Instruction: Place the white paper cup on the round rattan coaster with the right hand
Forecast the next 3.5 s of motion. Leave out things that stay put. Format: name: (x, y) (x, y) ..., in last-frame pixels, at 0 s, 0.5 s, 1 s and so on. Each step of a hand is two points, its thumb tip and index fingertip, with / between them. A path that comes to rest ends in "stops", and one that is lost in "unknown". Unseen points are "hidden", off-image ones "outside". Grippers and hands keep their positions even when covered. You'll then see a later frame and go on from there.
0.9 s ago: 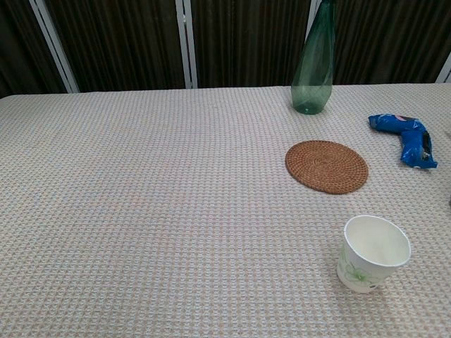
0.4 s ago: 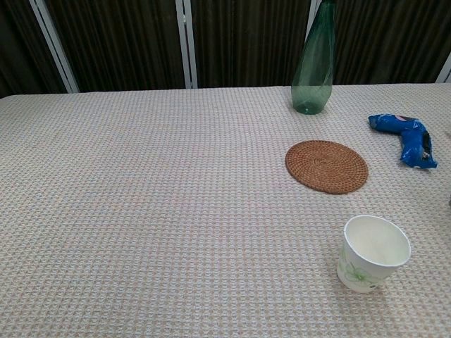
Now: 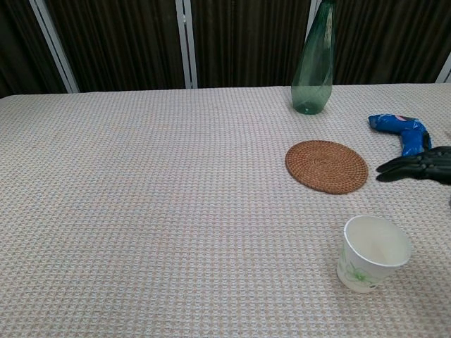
white paper cup: (372, 254) (372, 254) (359, 250) (333, 161) (336, 137) (331, 139) stops
right robot hand: (450, 261)/(377, 178) (419, 280)/(325, 195) (368, 268)/(314, 217) (334, 170)/(301, 127) (335, 140)/(318, 107) (342, 154)/(318, 91) outside outside

